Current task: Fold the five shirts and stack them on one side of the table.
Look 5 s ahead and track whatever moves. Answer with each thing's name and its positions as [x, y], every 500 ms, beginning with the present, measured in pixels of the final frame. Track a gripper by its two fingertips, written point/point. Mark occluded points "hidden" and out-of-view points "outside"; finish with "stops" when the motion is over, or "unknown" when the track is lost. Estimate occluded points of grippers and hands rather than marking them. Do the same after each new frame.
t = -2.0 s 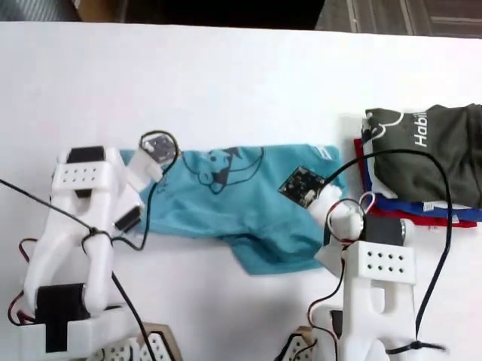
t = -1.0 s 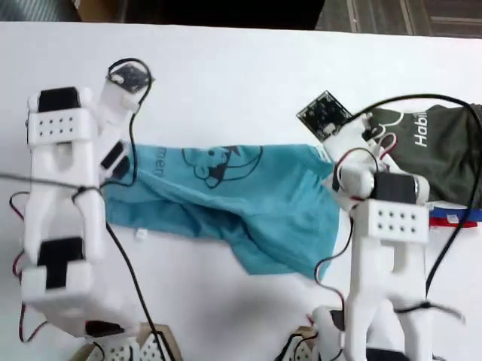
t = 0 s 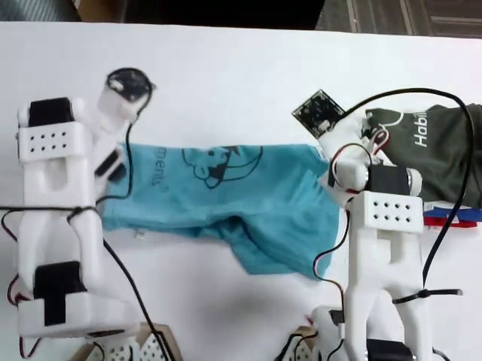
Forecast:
teal printed shirt: [228, 201] [228, 201] [226, 198] [223, 195] [222, 195] [221, 193] stops
left gripper: [117, 179]/[92, 167] [136, 167]/[113, 158] [125, 155]/[118, 153] [127, 146]/[110, 141] [151, 174]/[126, 165] [156, 177]/[128, 166] [148, 168]/[120, 158] [145, 180]/[115, 168] [142, 191]/[111, 178] [135, 190]/[103, 177] [129, 183]/[99, 171]
right gripper: [324, 178]/[331, 174] [317, 177]/[325, 172] [315, 183]/[324, 178] [313, 180]/[327, 171] [300, 177]/[318, 167] [304, 167]/[319, 160] [311, 161]/[320, 157] [287, 190]/[300, 182] [262, 218]/[279, 206] [241, 239]/[261, 224] [231, 246]/[251, 230]

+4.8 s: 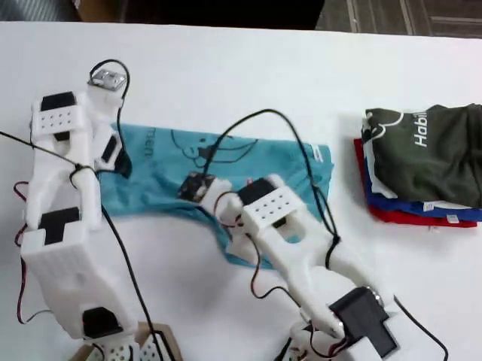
teal printed shirt: [221, 190] [221, 190] [221, 190] [221, 190] [221, 191] [221, 192] [221, 192] [221, 192] [220, 191] [219, 186] [214, 173]
left gripper: [127, 178]/[96, 166] [133, 191]/[102, 178] stops
right gripper: [232, 245]/[252, 229] [230, 247]/[250, 231] [234, 244]/[245, 236] [241, 239]/[250, 231] [244, 241]/[253, 234] [243, 247]/[255, 237] [242, 255]/[260, 240] [242, 270]/[259, 256] [242, 260]/[253, 250] [246, 236]/[254, 230] [261, 170]/[268, 167]

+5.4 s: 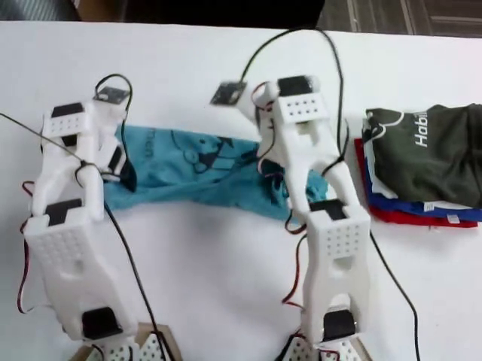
teal printed shirt: [214, 171] [214, 171] [214, 171] [214, 171] [214, 171] [214, 171] [214, 172] [197, 174] [184, 177] [209, 175] [230, 173]
left gripper: [133, 191]/[102, 178] [133, 186]/[102, 174] [132, 182]/[101, 170] [131, 177]/[100, 166] [115, 162]/[83, 154] [118, 176]/[87, 168] [119, 179]/[97, 173] [97, 182]/[87, 179] [106, 183]/[99, 179] [194, 173]/[188, 169] [266, 164]/[257, 157]
right gripper: [263, 154]/[270, 150] [278, 157]/[290, 151] [294, 160]/[311, 151] [310, 163]/[331, 151] [312, 228]/[329, 217] [310, 243]/[326, 232] [310, 243]/[326, 232] [313, 241]/[330, 231] [323, 238]/[340, 230] [335, 235]/[353, 232] [344, 233]/[364, 234]

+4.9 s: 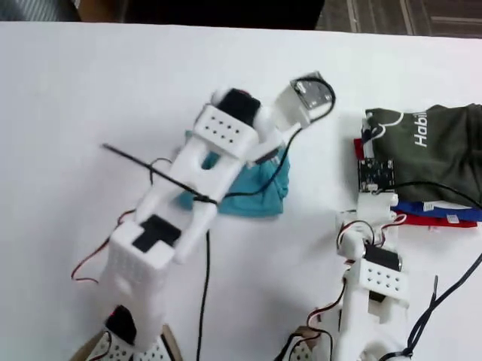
left gripper: [265, 165]/[259, 160] [270, 162]/[249, 147] [159, 147]/[134, 136] [107, 199]/[84, 192] [105, 223]/[84, 218] [110, 238]/[91, 233] stops
right gripper: [344, 233]/[364, 234] [344, 233]/[364, 234] [328, 227]/[347, 222] [266, 186]/[286, 173] [243, 177]/[262, 165] [233, 178]/[249, 170] [260, 188]/[268, 184] [246, 153]/[255, 148] [228, 157]/[246, 146] [238, 172]/[250, 164] [248, 173]/[260, 166]

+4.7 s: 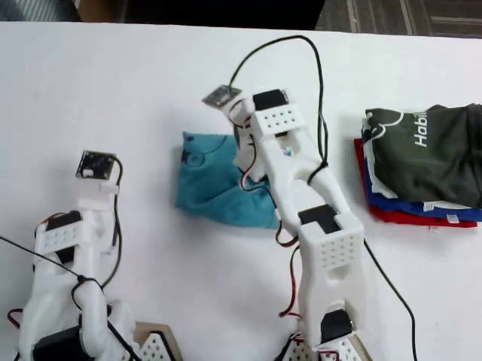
teal printed shirt: [233, 179] [234, 179] [235, 183] [238, 188] [242, 188] [244, 187] [242, 183] [240, 170] [235, 172] stops
right gripper: [248, 175]/[257, 171] [247, 171]/[262, 163] [251, 178]/[266, 170] [261, 188]/[271, 184] [271, 174]/[283, 168] [276, 160]/[294, 151] [272, 165]/[281, 160] [265, 132]/[274, 128] [255, 138]/[266, 132] [260, 141]/[280, 131] [264, 190]/[283, 180]

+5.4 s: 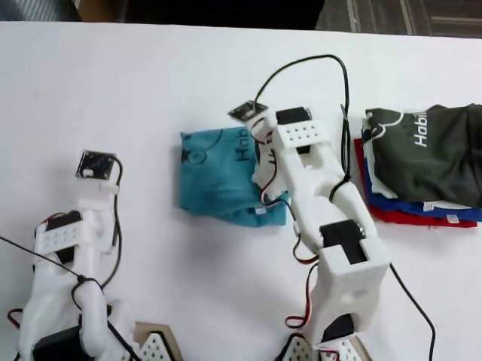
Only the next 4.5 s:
left gripper: [110, 238]/[91, 233] [110, 238]/[91, 233] [110, 238]/[91, 233] [110, 238]/[91, 233] [110, 238]/[91, 233] [110, 238]/[91, 233] [118, 234]/[99, 228] [157, 214]/[139, 203] [197, 194]/[180, 179] [208, 187]/[191, 170]
right gripper: [264, 193]/[275, 187] [267, 187]/[277, 182] [271, 182]/[280, 177] [274, 177]/[283, 172] [278, 182]/[286, 178] [274, 204]/[285, 198] [274, 168]/[293, 156] stops

